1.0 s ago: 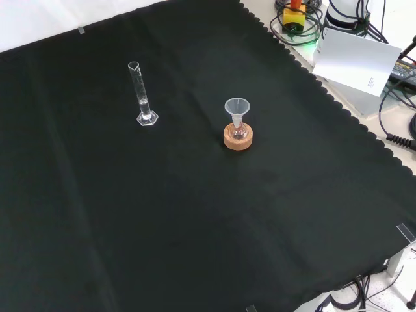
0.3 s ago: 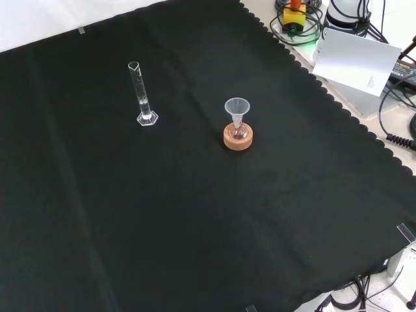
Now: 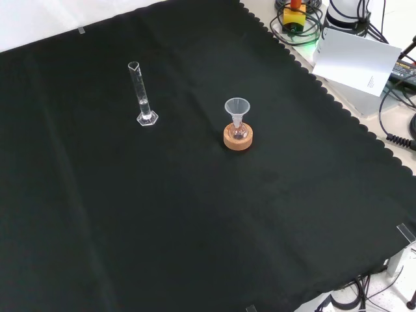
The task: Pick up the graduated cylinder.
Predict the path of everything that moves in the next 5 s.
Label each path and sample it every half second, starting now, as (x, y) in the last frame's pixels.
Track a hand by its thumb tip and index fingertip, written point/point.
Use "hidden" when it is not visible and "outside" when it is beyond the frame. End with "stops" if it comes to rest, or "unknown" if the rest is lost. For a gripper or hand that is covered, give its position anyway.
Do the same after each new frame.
five-fingered robot hand: outside outside outside (153, 19)/(115, 10) (144, 17)/(108, 7) outside (144, 18)/(109, 8) (146, 30)/(110, 21) (151, 51)/(112, 44) (152, 67)/(112, 62) (152, 76)/(112, 74)

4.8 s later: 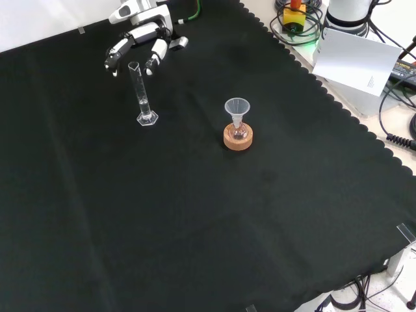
clear graduated cylinder: (142, 96) (142, 96) (142, 96) (142, 96) (142, 96) (142, 96) (142, 96) (142, 96) (142, 96) (144, 95) (144, 84)
five-fingered robot hand: (149, 72)/(109, 68) (158, 81)/(118, 82) (158, 87)/(119, 88) (157, 92)/(120, 92) (155, 96)/(120, 96) (154, 95)/(120, 96) (153, 95)/(121, 96) (151, 95)/(122, 97) (150, 96)/(125, 98) (151, 95)/(133, 97) (151, 87)/(133, 89)

